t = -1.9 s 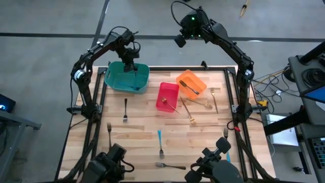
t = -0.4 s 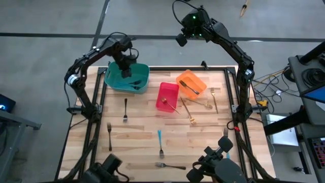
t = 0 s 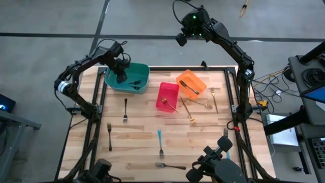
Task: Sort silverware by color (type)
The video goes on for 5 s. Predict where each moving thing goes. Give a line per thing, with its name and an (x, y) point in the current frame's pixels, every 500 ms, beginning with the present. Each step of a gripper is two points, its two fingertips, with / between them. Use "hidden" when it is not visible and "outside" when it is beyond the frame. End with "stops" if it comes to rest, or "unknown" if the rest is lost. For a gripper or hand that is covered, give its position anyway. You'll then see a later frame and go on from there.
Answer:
robot's left gripper: (126, 78)/(127, 79) (128, 82)/(129, 84) (130, 79)/(131, 82) (132, 79)/(133, 82) (132, 82)/(132, 85) (132, 83)/(133, 86) (132, 84)/(132, 85) (132, 83)/(132, 83) (132, 79)/(132, 79) (130, 81)/(130, 81) (130, 83)/(131, 85)

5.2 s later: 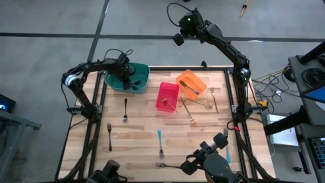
robot's left gripper: (130, 83)/(131, 85) (130, 83)/(131, 86) (131, 83)/(131, 84) (131, 83)/(131, 83) (132, 78)/(132, 78) (131, 77)/(131, 77) (132, 72)/(132, 72) (131, 70)/(131, 70) (137, 71)/(137, 71) stops
robot's right gripper: (181, 30)/(181, 30) (190, 20)/(190, 20) (178, 30)/(178, 30) (177, 32)/(177, 32) (177, 33)/(177, 33) (177, 33)/(177, 33) (176, 33)/(177, 33) (174, 35)/(174, 35) (182, 34)/(182, 34) (184, 31)/(184, 31) (187, 60)/(187, 60)

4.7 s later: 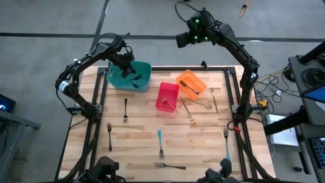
gold fork: (214, 100) (214, 100) (214, 100) (214, 100) (214, 100) (214, 100) (215, 100) (216, 100) (216, 100) (218, 95) (213, 86)
robot's left gripper: (136, 73)/(136, 73) (138, 68)/(138, 68) (141, 58)/(141, 58) (141, 55)/(141, 55) (140, 54)/(140, 54) (140, 54)/(140, 54) (139, 52)/(139, 52) (140, 50)/(140, 50) stops
robot's right gripper: (181, 40)/(181, 40) (188, 68)/(188, 68) (197, 91)/(197, 91) (210, 100)/(211, 100) (213, 100)/(215, 99) (213, 96)/(213, 96) (214, 100)/(217, 100) (214, 101)/(217, 101) (215, 101)/(217, 101) (219, 98)/(219, 98) (218, 81)/(218, 81)

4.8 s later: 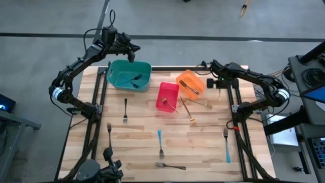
gold fork: (220, 88) (203, 82) (186, 76) (172, 75) (172, 93) (172, 96) (171, 95) (170, 96) (170, 97) (169, 98) (167, 100)
robot's left gripper: (140, 48)/(140, 48) (140, 48)/(140, 48) (140, 48)/(140, 48) (140, 45)/(140, 45) (140, 45)/(140, 45) (139, 46)/(139, 46) (138, 46)/(138, 46) (137, 39)/(137, 39) (135, 34)/(135, 34) stops
robot's right gripper: (219, 88)/(220, 88) (213, 66)/(213, 66) (187, 61)/(187, 61) (172, 78)/(172, 78) (171, 95)/(171, 95) (171, 96)/(171, 96) (170, 95)/(170, 95) (169, 96)/(169, 96) (170, 96)/(170, 96) (169, 96)/(171, 95) (167, 86)/(169, 85)

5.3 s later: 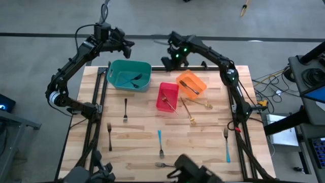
robot's left gripper: (134, 44)/(134, 44) (129, 63)/(129, 63) (122, 87)/(122, 87) (114, 110)/(114, 110) (102, 119)/(102, 119) (110, 112)/(110, 112) (119, 110)/(119, 110) (116, 118)/(116, 118) (109, 130)/(109, 130) (109, 132)/(109, 132) (107, 135)/(110, 136)
robot's right gripper: (167, 71)/(169, 71) (173, 54)/(175, 54) (172, 41)/(173, 40) (171, 39)/(173, 39) (171, 39)/(172, 38) (170, 39)/(172, 38) (170, 37)/(171, 36) (167, 35)/(168, 35) (162, 40)/(164, 39) stops

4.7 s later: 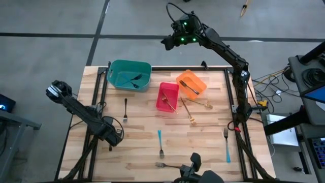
black fork: (110, 136) (110, 136) (110, 136) (110, 136) (111, 135) (111, 135) (115, 131) (121, 121) (128, 104) (124, 80) (122, 60)
robot's left gripper: (106, 133)/(108, 134) (108, 136)/(111, 136) (109, 136)/(111, 136) (110, 136)/(111, 136) (111, 136)/(111, 136) (112, 135)/(112, 135) (113, 132)/(113, 132) (120, 123)/(120, 123) (130, 101)/(130, 101) (125, 76)/(125, 76) (123, 59)/(123, 59)
robot's right gripper: (162, 42)/(163, 41) (162, 42)/(163, 41) (162, 42)/(163, 42) (162, 43)/(163, 42) (162, 43)/(163, 42) (162, 43)/(163, 42) (163, 41)/(165, 40) (164, 30)/(166, 29) (163, 32)/(165, 31) (159, 40)/(159, 39) (156, 38)/(157, 37)

